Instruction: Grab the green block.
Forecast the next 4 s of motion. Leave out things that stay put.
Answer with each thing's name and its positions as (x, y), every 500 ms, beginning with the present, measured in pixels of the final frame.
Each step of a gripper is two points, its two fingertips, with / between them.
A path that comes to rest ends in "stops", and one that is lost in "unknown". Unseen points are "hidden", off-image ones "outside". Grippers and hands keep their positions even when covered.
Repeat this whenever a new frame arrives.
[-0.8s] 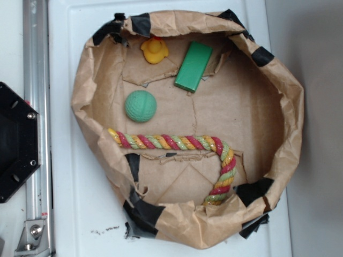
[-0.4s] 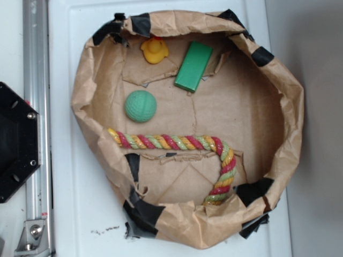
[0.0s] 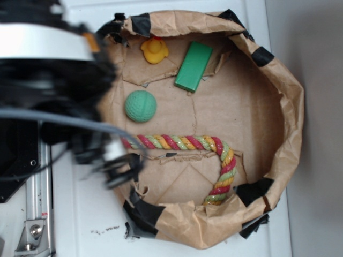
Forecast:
green block: (193, 66) hidden hidden hidden (195, 65) (196, 71) (199, 103) (207, 115) (217, 93)
black robot gripper: (88, 143)/(64, 99) (153, 130)/(127, 91) (192, 114)/(165, 81) (193, 96)/(165, 69) (198, 82)/(171, 59) (202, 87)/(180, 63) (199, 120)/(189, 91) (202, 133)/(201, 97) (211, 112)/(211, 73)

